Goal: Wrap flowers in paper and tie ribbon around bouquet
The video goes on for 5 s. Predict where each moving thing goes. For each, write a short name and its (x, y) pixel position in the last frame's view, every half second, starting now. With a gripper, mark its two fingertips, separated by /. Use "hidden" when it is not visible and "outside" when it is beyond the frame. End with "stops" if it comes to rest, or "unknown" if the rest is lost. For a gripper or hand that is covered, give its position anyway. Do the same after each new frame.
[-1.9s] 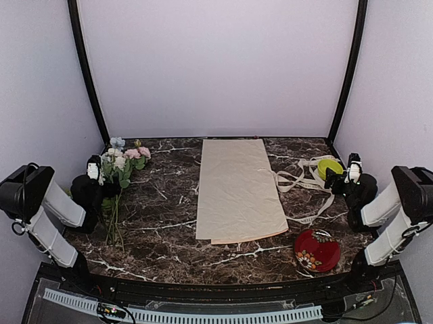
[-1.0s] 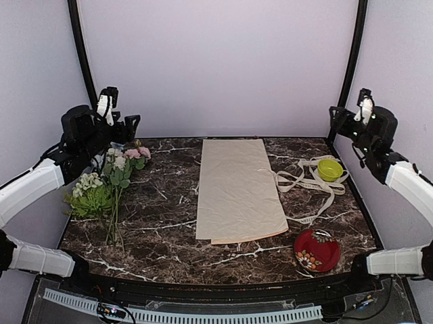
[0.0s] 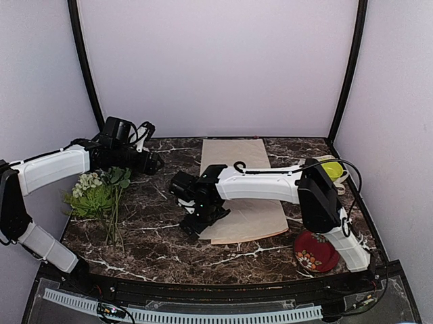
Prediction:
peach wrapping paper: (238, 192) (238, 192) (238, 192) (239, 191) (218, 192) (205, 187) (205, 172) (207, 158) (213, 170) (220, 182) (225, 194)
robot's left gripper: (146, 158)/(164, 164) (146, 156)/(164, 162) (146, 156)/(164, 162) (146, 156)/(164, 162) (142, 147)/(158, 154) (179, 181)/(183, 208) (184, 191)/(194, 216) (185, 195)/(187, 199) (184, 184)/(185, 185) (183, 206)/(183, 206) (176, 221)/(176, 222)
robot's right gripper: (191, 237)/(211, 220) (199, 238)/(212, 226) (202, 235)/(209, 229) (207, 227)/(207, 227) (192, 182)/(192, 182) (194, 140)/(194, 140) (192, 126)/(192, 126) (205, 117)/(206, 117) (240, 141)/(240, 141) (277, 209)/(289, 205) (276, 173)/(298, 171)

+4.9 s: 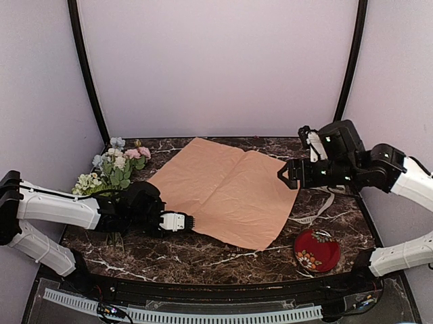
peach wrapping paper: (226, 193) (222, 202) (219, 208) (220, 206) stops
robot's left gripper: (177, 220)/(177, 221) (178, 226)/(176, 248) (162, 201)/(171, 214) (142, 209)/(156, 216) (145, 193)/(158, 200) (114, 176)/(126, 175) (112, 197)/(119, 196) (116, 200)/(118, 200) (114, 194)/(116, 194) (114, 193)/(119, 193) (115, 189)/(118, 188)
robot's right gripper: (279, 174)/(301, 173) (263, 199)/(280, 193) (263, 200)/(271, 197) (264, 212)/(271, 209) (265, 220)/(272, 217) (259, 190)/(267, 187) (260, 198)/(268, 194) (260, 199)/(269, 195) stops

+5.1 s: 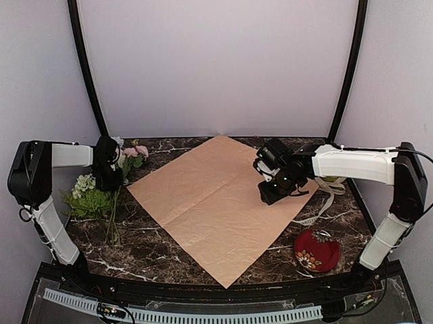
white flower stem: (116, 184) (108, 156) (125, 134) (182, 123) (202, 136) (222, 164) (222, 165) (221, 170) stops
robot's left gripper: (115, 188)/(116, 188) (106, 167)/(108, 167) (125, 126)/(126, 126) (180, 136)/(181, 136) (186, 143)/(195, 148) (149, 160)/(168, 158) (143, 168)/(161, 166) (120, 182)/(136, 178) (113, 191)/(123, 191) (116, 193)/(118, 193) (114, 190)/(115, 190)
robot's right gripper: (263, 199)/(271, 195) (263, 197)/(272, 193) (240, 170)/(249, 167) (193, 108)/(199, 108) (196, 121)/(197, 121) (218, 153)/(218, 153) (219, 152)/(222, 153) (221, 152)/(231, 152) (219, 142)/(229, 141) (224, 158)/(234, 156) (224, 163)/(234, 160)

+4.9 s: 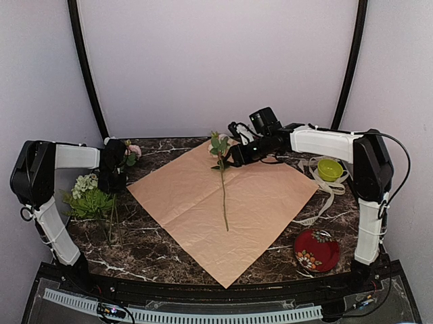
pink flower stem: (123, 176) (122, 176) (122, 176) (122, 176) (123, 176) (136, 133) (170, 91) (200, 106) (225, 138) (231, 155) (230, 163)
robot's left gripper: (114, 190)/(116, 190) (114, 184)/(114, 184) (111, 158)/(113, 157) (116, 186)/(124, 185) (121, 191)/(122, 191) (115, 147)/(116, 147) (174, 130)/(175, 130) (190, 139)/(193, 141) (144, 154)/(163, 150) (143, 166)/(161, 162) (140, 168)/(159, 165)
robot's right gripper: (224, 163)/(234, 160) (225, 166)/(235, 163) (215, 145)/(224, 144) (217, 150)/(225, 148) (218, 153)/(227, 151) (217, 144)/(225, 143) (184, 118)/(186, 118) (182, 119)/(183, 119) (227, 139)/(228, 140) (229, 161)/(230, 162) (225, 162)/(233, 165)

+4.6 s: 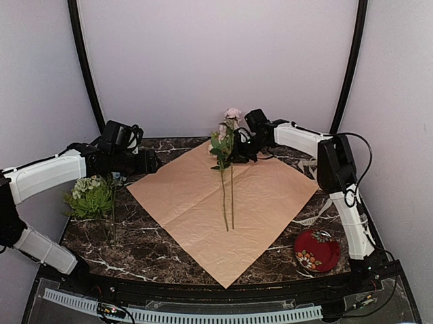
pink flower stem: (231, 158) (230, 165) (229, 171) stops
blue flower stem: (112, 181) (112, 181) (112, 181) (113, 180) (114, 175) (116, 124) (164, 101) (180, 113) (223, 140) (227, 161) (227, 162)
robot's left gripper: (142, 167)/(161, 164) (133, 170)/(151, 166) (109, 195)/(123, 190) (114, 204)/(119, 202) (116, 196)/(117, 196) (123, 153)/(124, 152) (172, 146)/(173, 146) (177, 148)/(185, 153) (152, 151)/(171, 152) (144, 166)/(162, 164) (118, 198)/(136, 189)
robot's right gripper: (229, 161)/(230, 161) (227, 162)/(236, 164) (232, 151)/(242, 152) (232, 157)/(243, 157) (233, 159)/(244, 159) (222, 152)/(231, 151) (176, 126)/(177, 125) (179, 128)/(179, 128) (227, 141)/(227, 141) (228, 163)/(230, 164) (238, 158)/(248, 160)

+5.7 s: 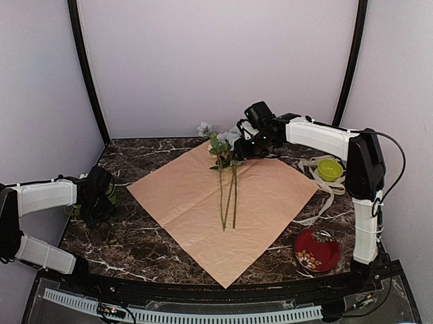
peach wrapping paper: (223, 205) (223, 205) (223, 205) (223, 205) (223, 205) (223, 205) (223, 205) (223, 205) (221, 206) (218, 207) (214, 208)
white flower stem: (219, 171) (219, 171) (219, 171) (219, 171) (219, 171) (219, 171) (219, 171) (219, 171) (218, 172) (213, 174) (208, 176)
blue flower stem: (229, 162) (229, 162) (229, 162) (229, 162) (229, 162) (229, 162) (229, 162) (229, 162) (227, 163) (222, 164) (218, 166)
green leafy bunch with small white blossoms: (93, 202) (91, 190) (105, 146) (133, 105) (159, 112) (180, 132) (186, 147) (192, 162) (194, 172) (189, 174) (183, 176)
robot's left gripper: (95, 224)/(110, 213) (108, 217)/(109, 216) (112, 157)/(113, 156) (162, 135)/(162, 134) (166, 137)/(169, 135) (138, 185)/(159, 182) (128, 202)/(150, 200) (120, 195)/(140, 192) (141, 191)/(157, 185) (151, 194)/(152, 194) (138, 198)/(138, 198)
robot's right gripper: (233, 158)/(246, 157) (235, 161)/(248, 160) (205, 154)/(215, 152) (166, 156)/(171, 155) (167, 160)/(167, 160) (208, 179)/(209, 179) (213, 191)/(221, 192) (252, 167)/(262, 169) (269, 192)/(279, 193) (267, 191)/(277, 193) (249, 190)/(259, 188)

